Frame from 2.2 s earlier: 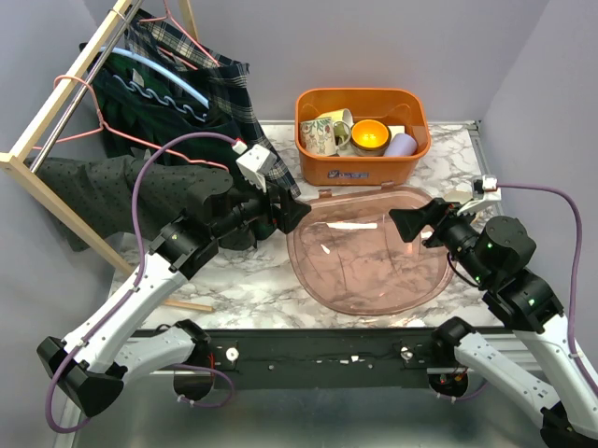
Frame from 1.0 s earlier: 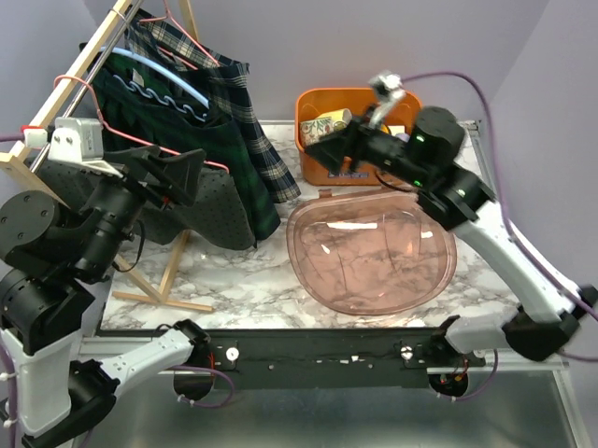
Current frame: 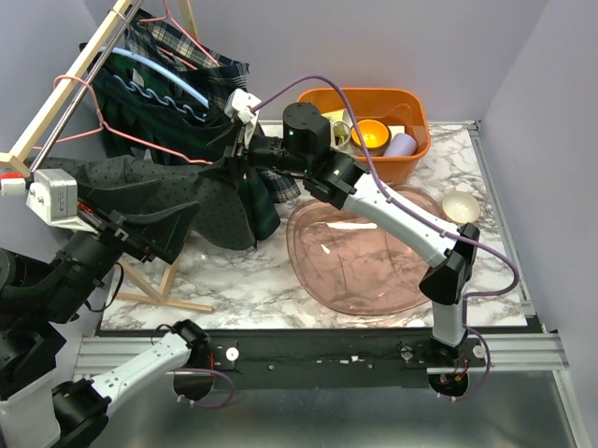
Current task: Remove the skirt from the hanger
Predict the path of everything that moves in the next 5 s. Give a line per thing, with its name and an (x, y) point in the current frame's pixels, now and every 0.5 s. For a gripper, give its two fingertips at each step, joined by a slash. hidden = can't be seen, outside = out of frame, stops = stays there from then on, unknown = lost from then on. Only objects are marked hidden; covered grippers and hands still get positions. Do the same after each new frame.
dark gray dotted skirt: (145, 198) (143, 197) (149, 190) (170, 198) (195, 215) (221, 222) (254, 230) (266, 243) (262, 252) (271, 254) (269, 252)
pink wire hanger: (117, 145) (116, 145) (115, 135) (131, 143) (161, 163) (200, 164) (229, 171) (234, 189) (234, 194) (245, 194) (245, 189)
robot's left gripper: (163, 178)/(200, 199) (161, 175)/(201, 192) (161, 172)/(203, 186) (164, 173)/(205, 186) (182, 171)/(219, 182) (223, 174)/(248, 180) (218, 157)/(249, 166) (216, 149)/(248, 161) (220, 154)/(246, 163) (247, 160)/(247, 160) (244, 153)/(244, 153)
robot's right gripper: (196, 174)/(204, 148) (194, 179)/(197, 171) (203, 169)/(203, 169) (210, 159)/(210, 159) (247, 188)/(247, 188) (283, 201)/(283, 201) (311, 205)/(311, 205) (310, 219)/(310, 219) (311, 226)/(311, 226) (306, 244)/(319, 207) (327, 246)/(334, 231)

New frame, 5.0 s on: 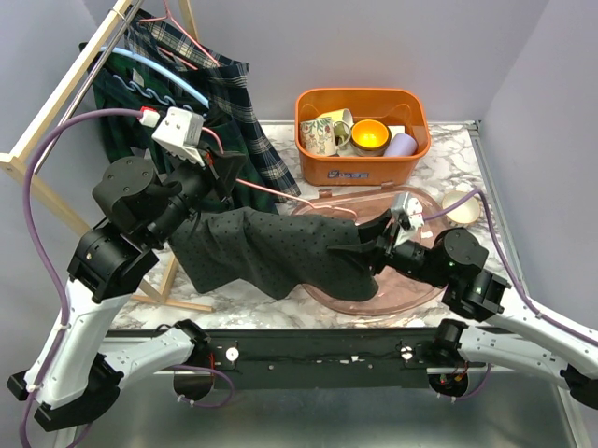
dark gray dotted skirt: (269, 252) (269, 244) (272, 240) (289, 224) (316, 199) (336, 184) (349, 189) (353, 196) (353, 210) (346, 218) (303, 216)
pink wire hanger: (245, 189) (245, 183) (248, 177) (248, 166) (245, 153) (238, 151) (248, 140) (250, 135) (249, 136) (243, 136) (246, 140)
robot's left gripper: (243, 153)/(244, 153) (241, 147)/(242, 147) (246, 143)/(246, 144) (240, 130)/(240, 130) (225, 109)/(226, 109) (212, 103)/(212, 103) (230, 95)/(231, 95) (223, 85)/(224, 84) (224, 84)/(225, 84) (224, 87)/(224, 87) (232, 93)/(233, 93)
robot's right gripper: (327, 247)/(334, 231) (340, 236)/(343, 233) (346, 232)/(351, 227) (376, 212)/(376, 212) (430, 185)/(430, 185) (466, 151)/(466, 151) (487, 176)/(487, 176) (486, 189)/(486, 189) (477, 241)/(477, 241) (455, 236)/(455, 236) (356, 237)/(356, 237)

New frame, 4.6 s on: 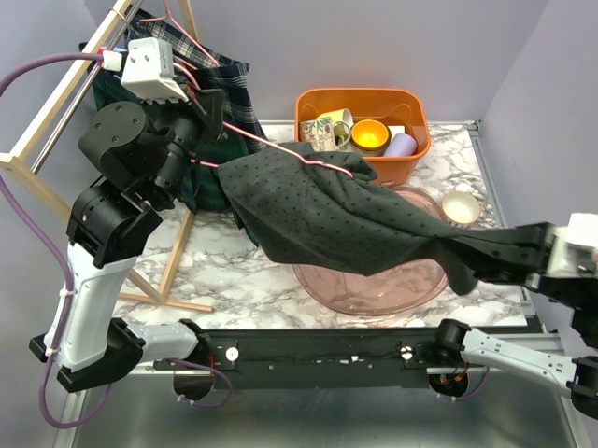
dark gray dotted skirt: (338, 213) (294, 217) (354, 248) (354, 256) (327, 251) (354, 260) (368, 235) (351, 200) (318, 214) (326, 246) (492, 324)
pink wire hanger: (239, 135) (248, 141) (250, 145) (247, 146) (248, 150) (250, 154) (243, 157) (238, 159) (237, 152) (241, 152) (251, 168)
robot's left gripper: (220, 89)/(220, 89) (233, 93)/(233, 93) (240, 96)/(240, 96) (239, 93)/(240, 93) (242, 92)/(242, 92) (237, 98)/(238, 98) (233, 101)/(233, 101) (210, 106)/(211, 106) (211, 97)/(211, 97) (227, 95)/(227, 95) (232, 116)/(232, 116)
robot's right gripper: (435, 227)/(435, 227) (355, 251)/(355, 251) (438, 277)/(438, 277) (439, 273)/(439, 273) (355, 251)/(355, 251) (432, 275)/(432, 275) (470, 179)/(470, 179) (456, 131)/(456, 131) (442, 159)/(442, 159) (331, 244)/(331, 244) outside

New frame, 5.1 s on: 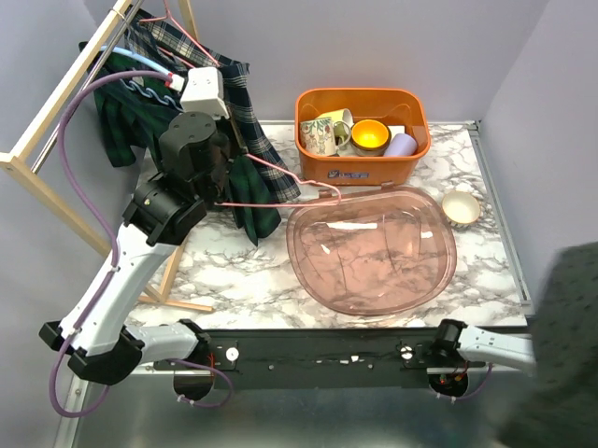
dark gray dotted skirt: (570, 364) (357, 210) (370, 198) (374, 235) (350, 236) (353, 248) stops
pink wire hanger: (250, 172) (224, 191) (223, 205) (221, 209) (222, 215) (223, 215) (225, 212) (227, 210) (229, 209) (224, 209) (197, 176)
robot's left gripper: (230, 117)/(230, 117) (220, 126)/(221, 126) (225, 138)/(226, 138) (224, 140)/(224, 140) (228, 147)/(228, 147) (229, 147)/(229, 147) (228, 147)/(228, 147) (230, 149)/(230, 149) (226, 148)/(226, 148) (226, 147)/(228, 148) (197, 138)/(239, 157)
robot's right gripper: outside (393, 109)/(393, 109) (378, 124)/(378, 124) (389, 147)/(389, 147) (362, 188)/(362, 188) (362, 251)/(380, 252) (366, 216)/(391, 208) (273, 238)/(281, 221) (283, 259)/(288, 246) (285, 253)/(285, 253) (283, 240)/(283, 240)

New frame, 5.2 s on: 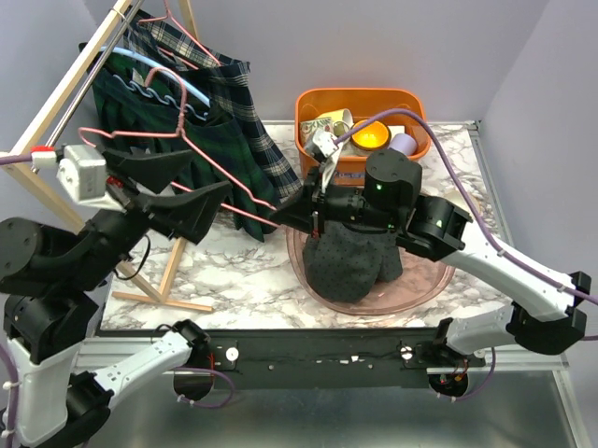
pink wire hanger: (180, 154) (136, 129) (117, 127) (117, 147) stops
robot's left gripper: (197, 149)/(232, 179) (243, 191)/(256, 246) (247, 192)/(259, 249) (253, 190)/(268, 241) (234, 160)/(263, 195) (174, 129)/(215, 150) (150, 144)/(189, 167) (153, 155)/(192, 178) (155, 160)/(194, 183) (148, 162)/(189, 183) (145, 163)/(187, 182)
robot's right gripper: (268, 215)/(268, 215) (228, 182)/(228, 182) (214, 177)/(214, 177) (200, 186)/(200, 186) (232, 209)/(249, 180) (232, 127)/(262, 102) (205, 132)/(234, 103) (196, 131)/(218, 106) (192, 132)/(205, 116) (197, 121)/(202, 116) (194, 113)/(198, 108)

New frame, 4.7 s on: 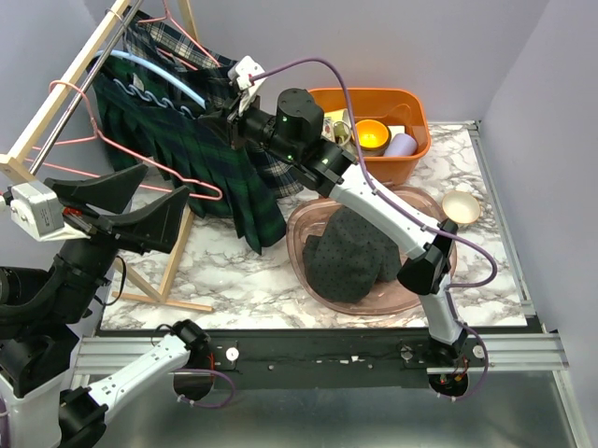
green plaid pleated skirt: (185, 150) (182, 147) (194, 155) (211, 178) (228, 197) (242, 214) (249, 216) (261, 216) (260, 215) (260, 210) (263, 204)
light blue plastic hanger: (149, 79) (145, 72) (157, 75) (177, 103) (197, 126) (214, 145) (222, 143) (241, 139) (241, 136) (239, 130) (242, 124)
robot's left gripper: (146, 162)/(188, 182) (143, 162)/(186, 182) (142, 159)/(186, 175) (160, 134)/(206, 145) (173, 114)/(206, 117) (193, 105)/(222, 107) (212, 103)/(212, 103) (237, 98)/(237, 98) (232, 91)/(232, 91) (230, 87)/(230, 87) (218, 82)/(218, 82)
robot's right gripper: (196, 118)/(200, 114) (195, 109)/(199, 104) (211, 110)/(216, 105) (242, 136)/(246, 130) (279, 161)/(283, 154) (290, 177)/(292, 169) (294, 177)/(296, 169) (303, 194)/(319, 161) (313, 207)/(327, 182) (326, 191)/(329, 187) (329, 196)/(330, 194)

